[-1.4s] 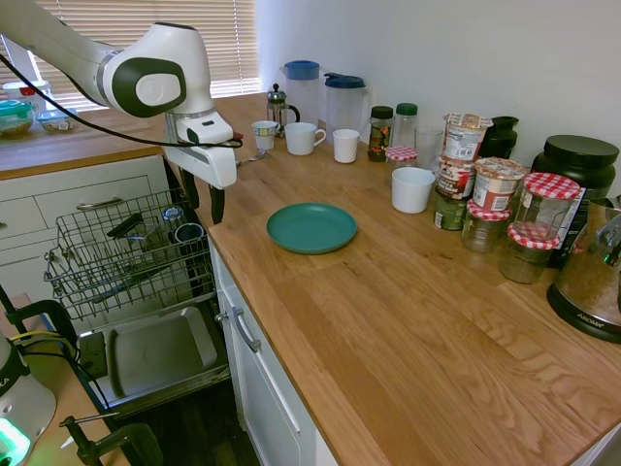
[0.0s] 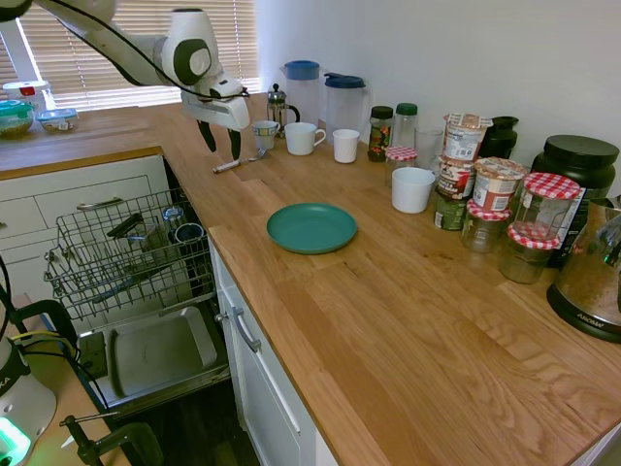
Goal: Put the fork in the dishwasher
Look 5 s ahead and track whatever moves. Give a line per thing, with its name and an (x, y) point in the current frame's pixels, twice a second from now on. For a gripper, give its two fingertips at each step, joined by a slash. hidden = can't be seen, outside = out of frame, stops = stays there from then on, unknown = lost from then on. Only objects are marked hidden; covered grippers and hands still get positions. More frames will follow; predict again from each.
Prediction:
silver fork: (239, 163) (239, 163) (239, 163) (239, 163) (239, 163) (239, 163) (239, 163) (239, 158) (229, 150) (190, 149) (163, 155)
robot gripper: (213, 151)/(236, 160) (219, 150)/(240, 158) (223, 152)/(244, 159) (227, 156)/(245, 164) (228, 159)/(243, 165) (229, 162)/(240, 166) (234, 163)/(240, 165) (236, 158)/(240, 161) (226, 150)/(230, 154) (188, 150)/(191, 153) (161, 154)/(164, 157)

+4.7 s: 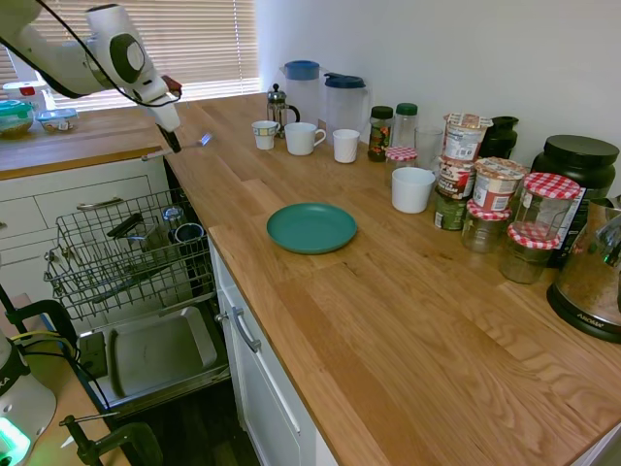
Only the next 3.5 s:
silver fork: (177, 149) (155, 159) (116, 185) (114, 221) (115, 248) (123, 264) (130, 281) (130, 281)
robot gripper: (175, 149)/(178, 152) (154, 158)/(157, 161) (115, 186)/(118, 189) (112, 222)/(115, 225) (113, 248)/(116, 251) (120, 260)/(124, 266) (127, 272)/(133, 281) (121, 254)/(126, 264)

